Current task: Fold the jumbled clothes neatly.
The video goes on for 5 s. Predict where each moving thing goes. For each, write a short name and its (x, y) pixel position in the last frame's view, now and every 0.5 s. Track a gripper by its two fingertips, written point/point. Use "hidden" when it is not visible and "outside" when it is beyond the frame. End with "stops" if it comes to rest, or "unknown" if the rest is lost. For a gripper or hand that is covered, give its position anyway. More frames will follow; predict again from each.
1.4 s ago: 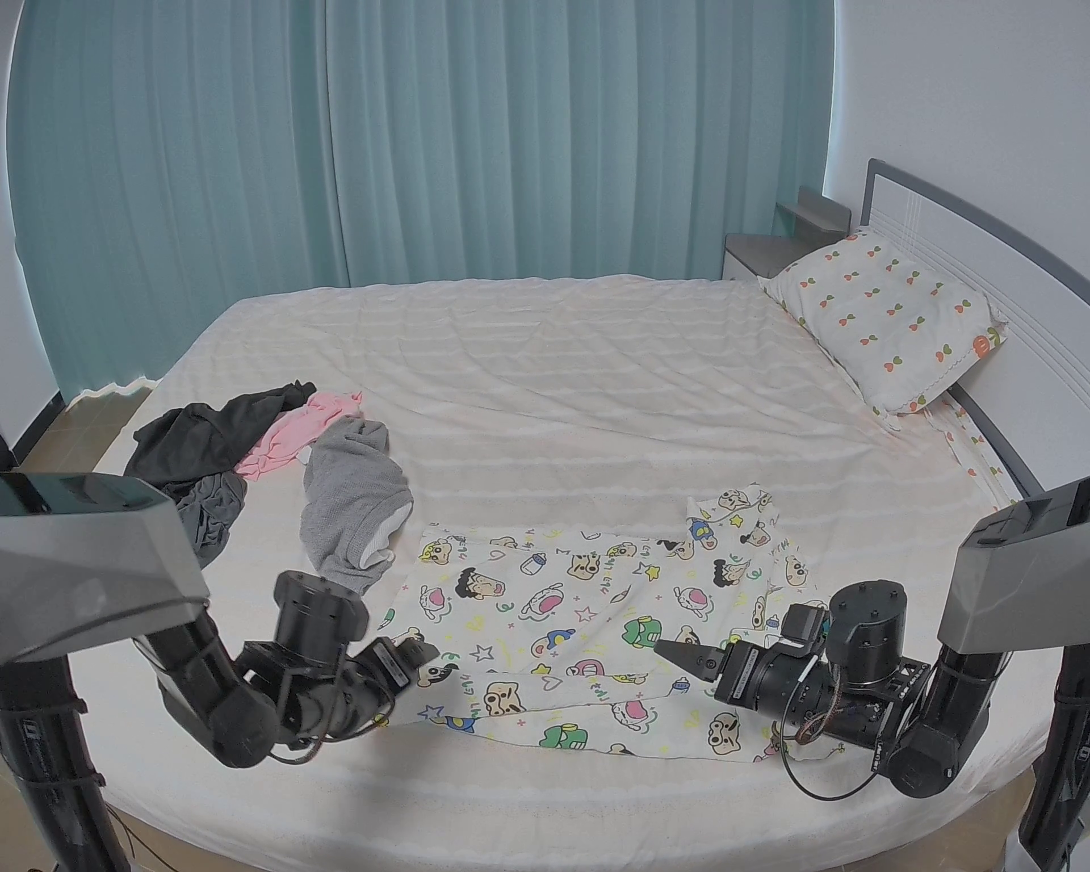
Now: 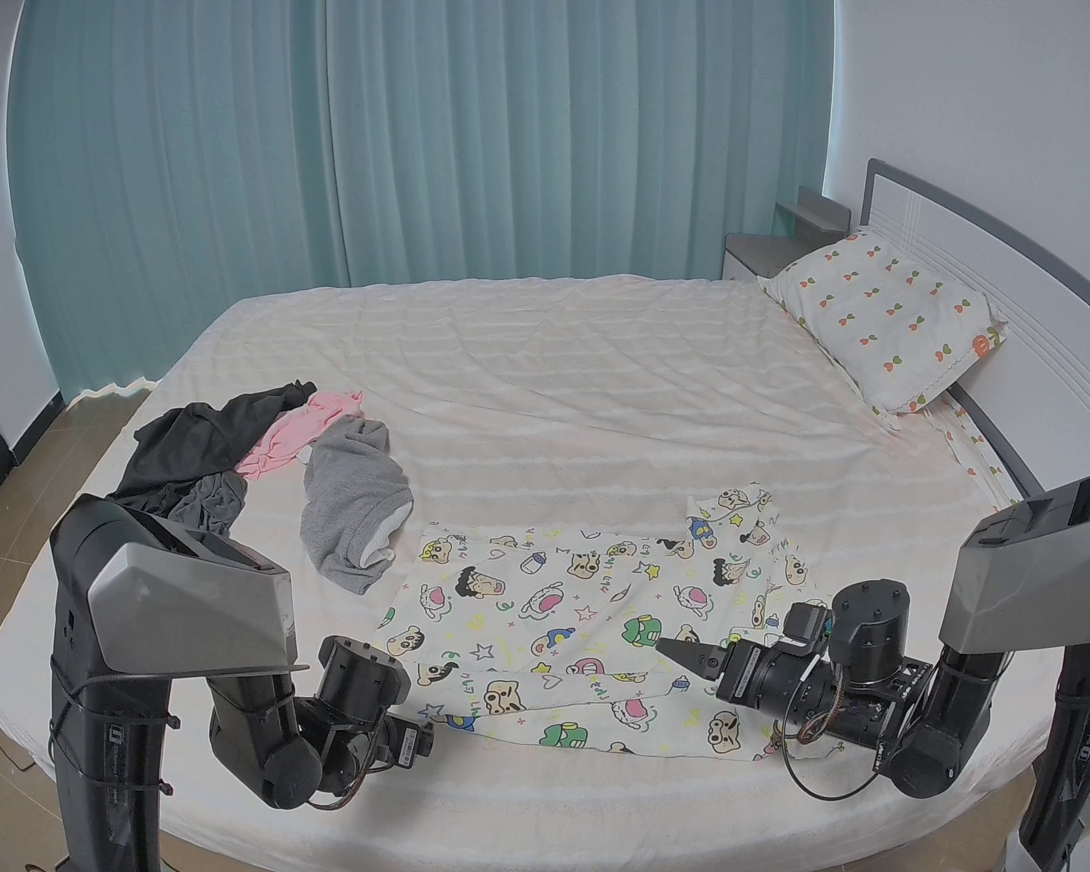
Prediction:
robot's left gripper: (344, 699)/(423, 726) (348, 696)/(406, 718) (364, 695)/(367, 696) (376, 626)/(379, 627) (386, 611)/(388, 611) (392, 688)/(395, 689) (404, 705)/(406, 705) (432, 676)/(434, 676) (444, 602)/(446, 602) (430, 598)/(432, 597) (434, 626)/(436, 624)
robot's right gripper: (662, 639)/(718, 658) (664, 641)/(720, 658) (664, 641)/(719, 658) (664, 641)/(719, 659) (665, 641)/(720, 658) (663, 645)/(719, 662) (662, 647)/(719, 664) (662, 648)/(719, 665) (662, 647)/(718, 664) (676, 638)/(732, 654) (733, 632)/(787, 651)

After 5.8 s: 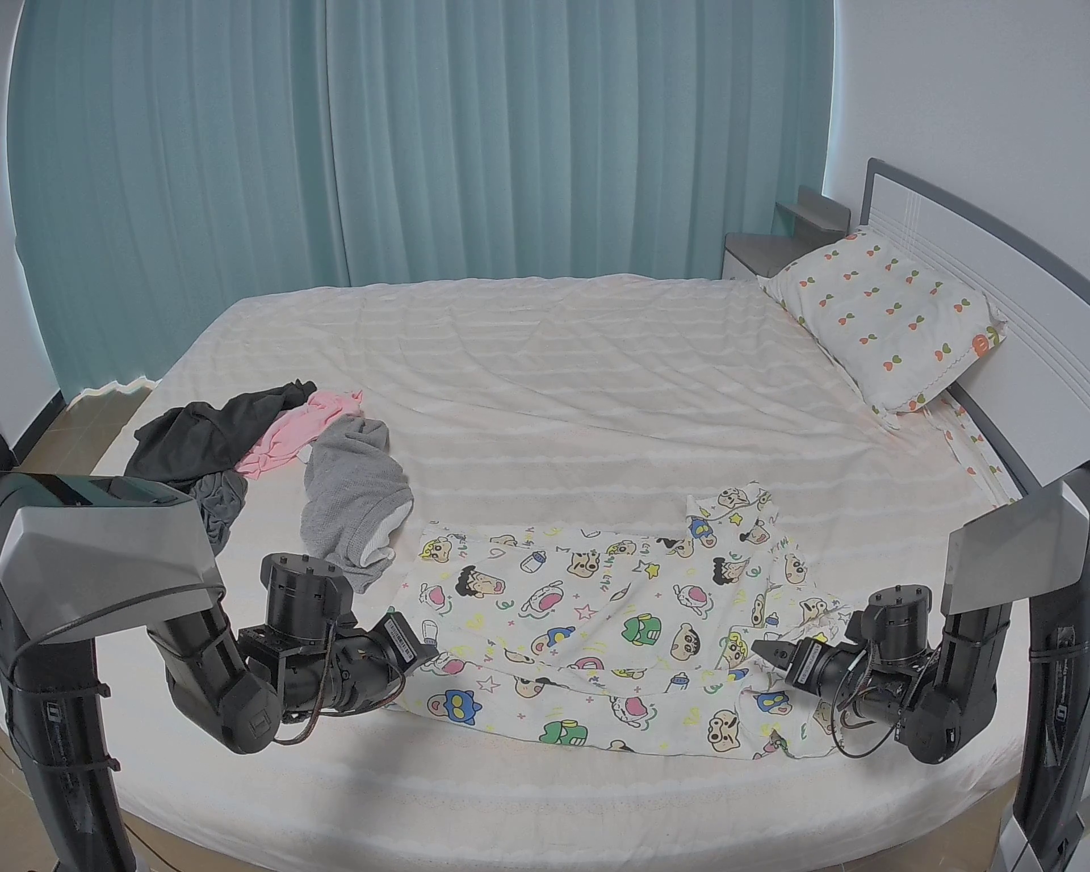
robot's left gripper: (433, 652)/(434, 651) (433, 653)/(435, 651) (432, 653)/(434, 651) (432, 654)/(434, 652) (432, 654)/(434, 653) (433, 642)/(435, 641) (422, 642)/(423, 641) (390, 638)/(437, 613) (391, 627)/(451, 617) (395, 637)/(453, 635) (411, 644)/(427, 644)
robot's right gripper: (757, 645)/(810, 668) (762, 652)/(816, 674) (759, 662)/(815, 681) (751, 666)/(783, 673) (782, 622)/(785, 623) (781, 593)/(785, 594) (778, 595)/(782, 596) (776, 605)/(780, 606) stops

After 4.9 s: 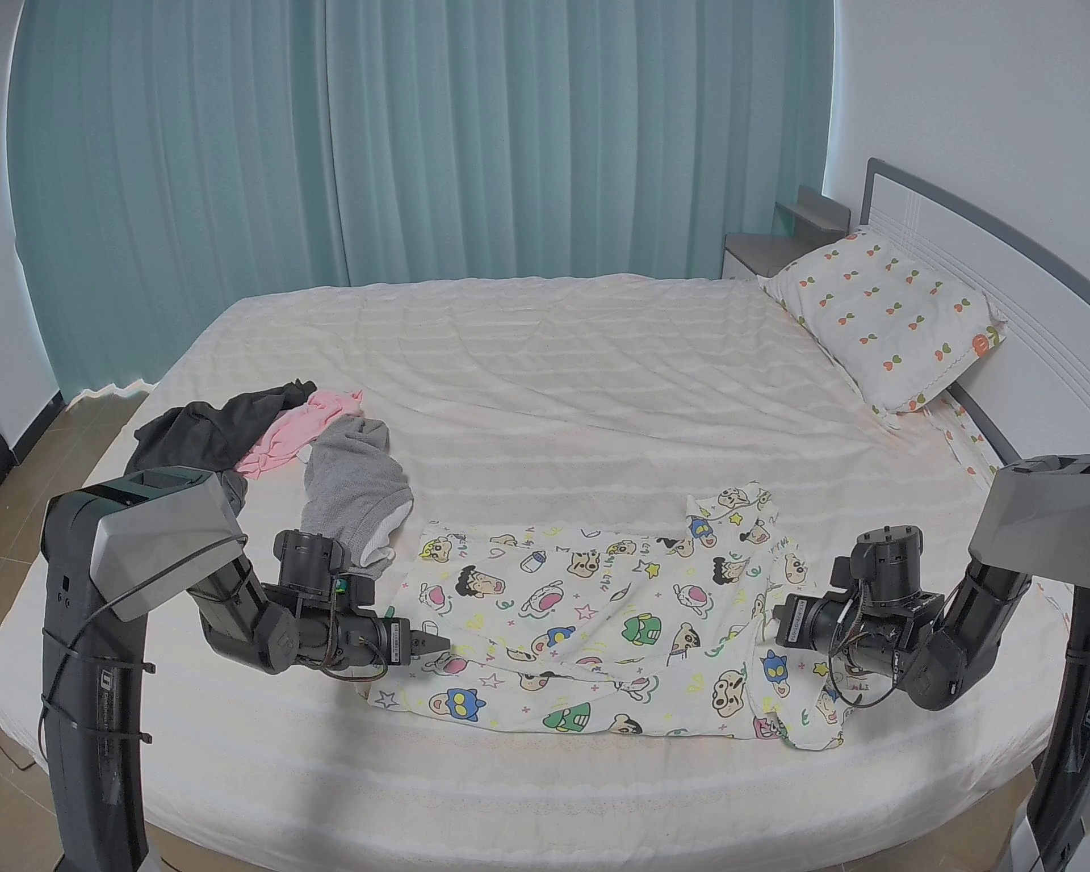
robot's left gripper: (401, 644)/(441, 644) (400, 646)/(402, 646) (393, 649)/(395, 649) (370, 655)/(372, 655) (359, 650)/(361, 650) (377, 638)/(424, 638) (394, 642)/(453, 643) (421, 647)/(424, 647) (402, 643)/(405, 643) (373, 652)/(376, 652) (353, 687)/(356, 686)
robot's right gripper: (777, 609)/(781, 610) (778, 609)/(782, 609) (779, 604)/(783, 605) (781, 589)/(785, 590) (779, 589)/(782, 590) (778, 593)/(782, 593) (778, 595)/(781, 595) (778, 596)/(782, 596) (780, 595)/(784, 595) (785, 592)/(788, 592) (800, 603)/(803, 603)

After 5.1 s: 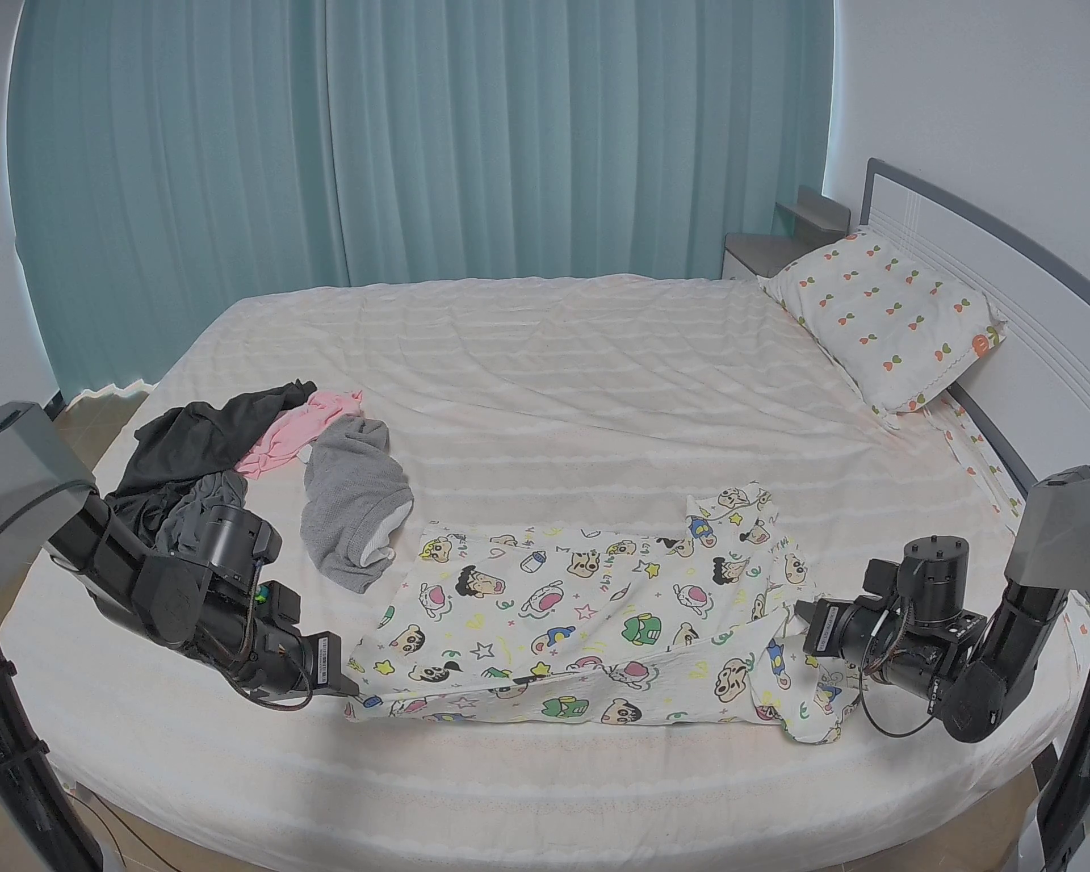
robot's left gripper: (350, 692)/(353, 692) (350, 697)/(353, 696) (366, 651)/(369, 650) (385, 637)/(388, 637) (401, 640)/(404, 639) (381, 645)/(435, 631) (364, 647)/(423, 607) (362, 647)/(407, 598) (364, 667)/(403, 613) stops
robot's right gripper: (803, 606)/(806, 606) (806, 628)/(810, 628) (795, 610)/(799, 611) (787, 611)/(791, 611) (771, 612)/(774, 612) (738, 618)/(778, 617) (764, 609)/(821, 617) (777, 629)/(829, 643) (775, 647)/(814, 656) (806, 607)/(808, 608) (818, 594)/(820, 595)

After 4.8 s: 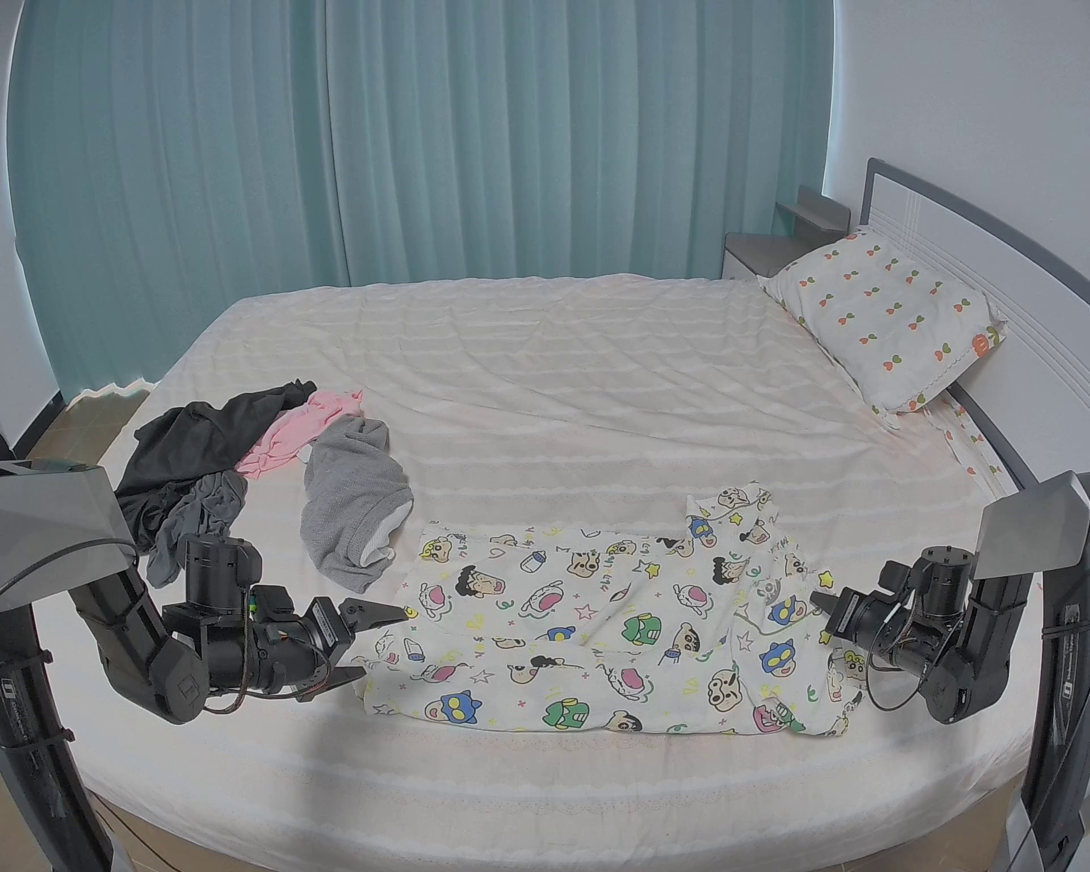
robot's left gripper: (364, 670)/(403, 617) (364, 670)/(403, 618) (363, 671)/(404, 619) (364, 674)/(407, 623) (367, 683)/(421, 647) (362, 695)/(430, 676) (362, 709)/(435, 694) stops
robot's right gripper: (816, 595)/(818, 596) (813, 586)/(815, 587) (813, 569)/(815, 570) (800, 568)/(802, 569) (807, 568)/(809, 569) (796, 569)/(798, 569) (787, 618)/(789, 617) (778, 657)/(780, 656) (765, 712)/(787, 690) (761, 736)/(795, 700) (762, 655)/(814, 637)

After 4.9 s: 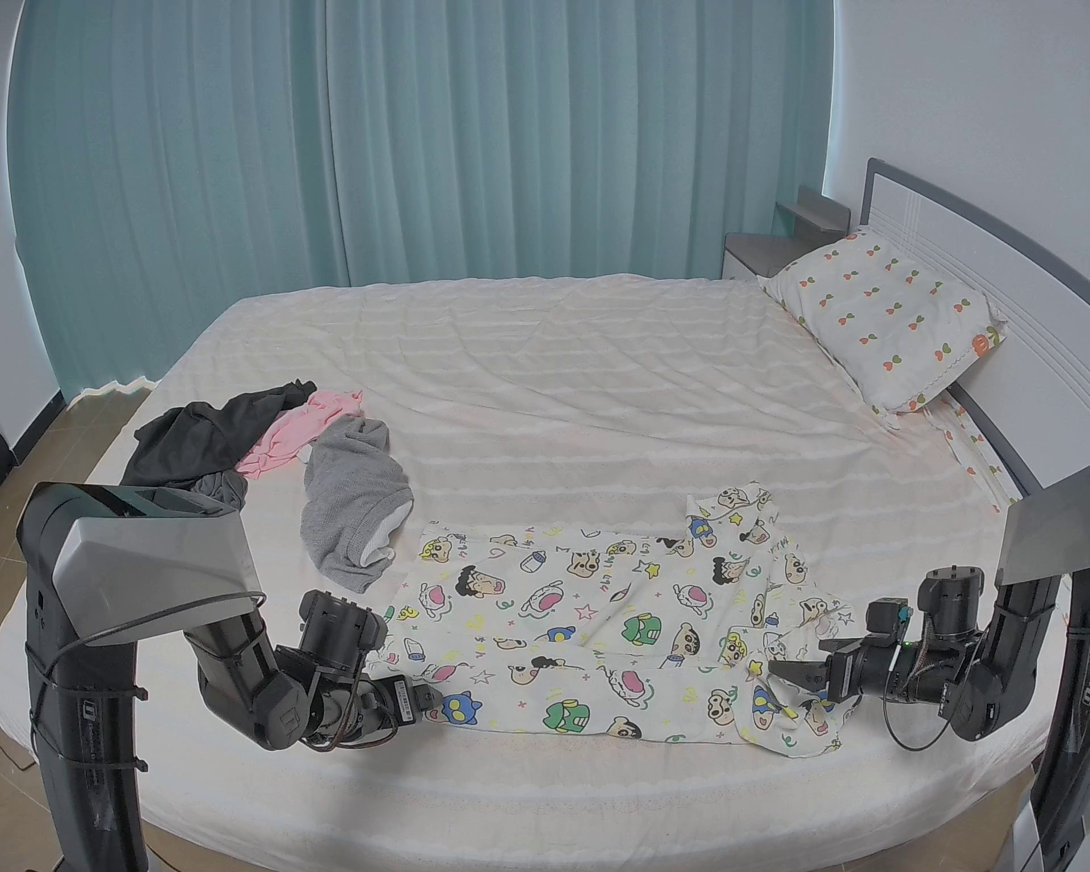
robot's right gripper: (770, 662)/(820, 645) (739, 673)/(797, 642) (772, 650)/(775, 648) (838, 644)/(841, 643) (826, 635)/(881, 621) (767, 606)/(825, 589) (734, 661)/(792, 640) (755, 651)/(758, 651) (748, 612)/(751, 611) (708, 638)/(742, 624) (732, 605)/(792, 600)

